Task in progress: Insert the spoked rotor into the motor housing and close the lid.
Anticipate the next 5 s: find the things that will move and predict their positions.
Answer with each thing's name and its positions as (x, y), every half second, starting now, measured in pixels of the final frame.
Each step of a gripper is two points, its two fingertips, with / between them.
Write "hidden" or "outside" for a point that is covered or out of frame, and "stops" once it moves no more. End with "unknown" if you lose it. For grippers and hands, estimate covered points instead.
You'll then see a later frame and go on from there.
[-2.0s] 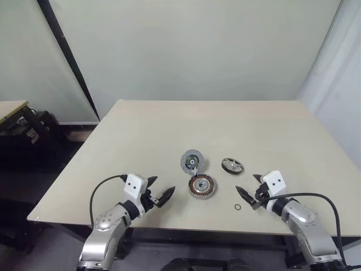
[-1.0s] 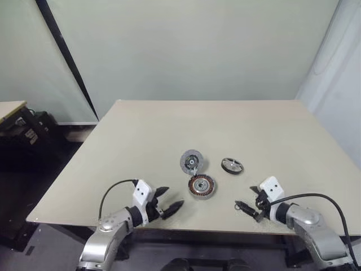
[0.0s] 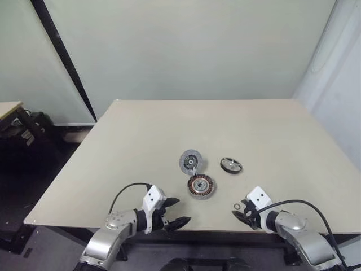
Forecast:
small black ring washer: (237, 207) (223, 198) (210, 190) (199, 183) (197, 183) (197, 184) (196, 185) (196, 185) (196, 185) hidden (194, 185)
left gripper: (180, 200)/(191, 217) (177, 196)/(188, 213) (173, 192)/(186, 208) (169, 189)/(182, 204) (167, 188)/(181, 203) stops
right gripper: (232, 211)/(241, 201) (220, 201)/(227, 194) (208, 191)/(212, 187) (199, 183)/(200, 181) (197, 185)/(199, 182) (196, 185)/(198, 183) (195, 186)/(197, 183) (191, 186)/(198, 180) (193, 185)/(195, 182) stops

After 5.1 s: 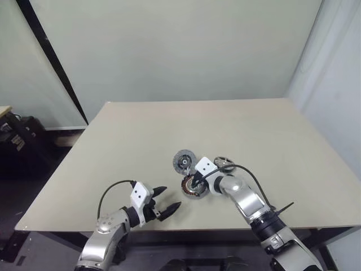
spoked metal rotor: (225, 165) (225, 165) (225, 165) (226, 165) (225, 165) hidden hidden (224, 165) (223, 164) (220, 164) (214, 164)
left gripper: (167, 187)/(182, 202) (168, 186)/(182, 202) (168, 186)/(182, 202) (168, 186)/(182, 202) (169, 186)/(183, 201) (169, 185)/(183, 200) (169, 183)/(183, 198) stops
right gripper: (192, 184)/(194, 181) (192, 186)/(194, 182) (193, 186)/(195, 182) (195, 185)/(196, 182) (193, 185)/(195, 182) (193, 178)/(201, 169) (204, 170)/(215, 158) (228, 172)/(238, 160) (224, 167)/(225, 163) (222, 167)/(223, 163) (220, 169)/(220, 166)

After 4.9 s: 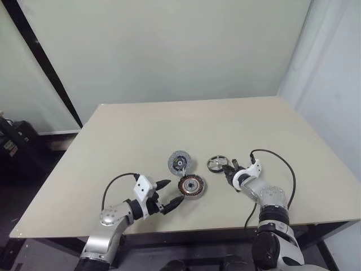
spoked metal rotor: (218, 164) (199, 167) (190, 175) (190, 184) (189, 183) (190, 183) (191, 184) (193, 185) stops
left gripper: (171, 181)/(184, 196) (169, 182)/(182, 198) (168, 183)/(182, 198) (168, 182)/(182, 198) (168, 182)/(182, 198) (168, 182)/(182, 198) (168, 183)/(182, 198) (168, 183)/(182, 198) (168, 181)/(182, 196) (166, 182)/(179, 194) (168, 187)/(175, 193)
right gripper: (223, 169)/(223, 165) (207, 172)/(206, 168) (195, 180)/(194, 176) (195, 187)/(193, 183) (194, 186)/(192, 182) (195, 186)/(193, 182) (201, 186)/(195, 178) (208, 187)/(197, 175) (203, 188)/(197, 170) (198, 189)/(198, 174) (197, 183)/(205, 168)

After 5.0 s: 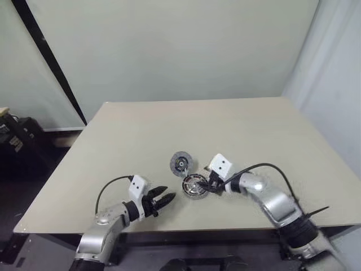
spoked metal rotor: (195, 185) (195, 185) (196, 185) (197, 184) (192, 190) (187, 195) (187, 195) (187, 195) (190, 192) (191, 197) (189, 201)
motor housing with copper coils: (196, 187) (196, 187) (196, 186) (198, 185) (192, 191) (188, 196) (188, 196) (188, 196) (190, 194) (192, 199) (190, 202)
round gray motor lid: (182, 164) (182, 164) (185, 163) (199, 160) (199, 165) (199, 169) (199, 169) (199, 170) (211, 174) (216, 181) hidden
left gripper: (168, 187)/(175, 193) (165, 195)/(167, 197) (163, 197)/(165, 199) (163, 197)/(164, 198) (161, 195)/(162, 197) stops
right gripper: (197, 183)/(205, 168) (204, 197)/(203, 176) (201, 196)/(200, 176) (200, 196)/(199, 175) (189, 200)/(196, 181) (180, 204)/(195, 186) (190, 211)/(193, 182) (192, 211)/(191, 183) (192, 206)/(190, 183) (189, 209)/(195, 188) (184, 211)/(195, 191)

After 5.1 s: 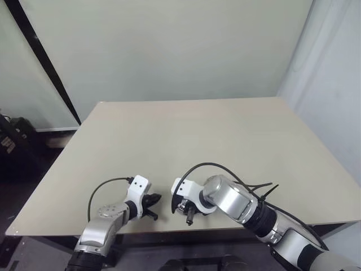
round gray motor lid: hidden hidden hidden (214, 190) (206, 194) (192, 201) stops
right gripper: (183, 212)/(195, 192) (178, 221)/(195, 187) (199, 207)/(214, 176) (228, 182)/(239, 164) (216, 188)/(224, 176) (193, 196)/(202, 184) (187, 200)/(196, 184) (186, 206)/(193, 187) (186, 212)/(190, 190) (183, 208)/(189, 189) (184, 207)/(190, 189)

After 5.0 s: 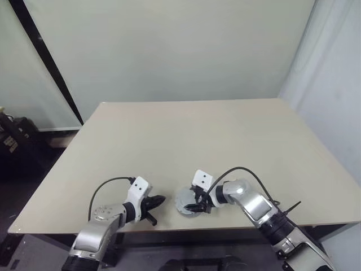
left gripper: (165, 196)/(166, 198) (168, 197)/(169, 199) (175, 200)/(176, 203) (176, 198)/(177, 200) stops
right gripper: (184, 207)/(190, 189) (184, 208)/(190, 189) (185, 208)/(190, 189) (185, 207)/(191, 189) (186, 208)/(192, 189) (185, 198)/(194, 180) (194, 193)/(199, 184) (198, 195)/(198, 193) (193, 198)/(193, 196) (190, 199)/(189, 198) (190, 196)/(190, 195)

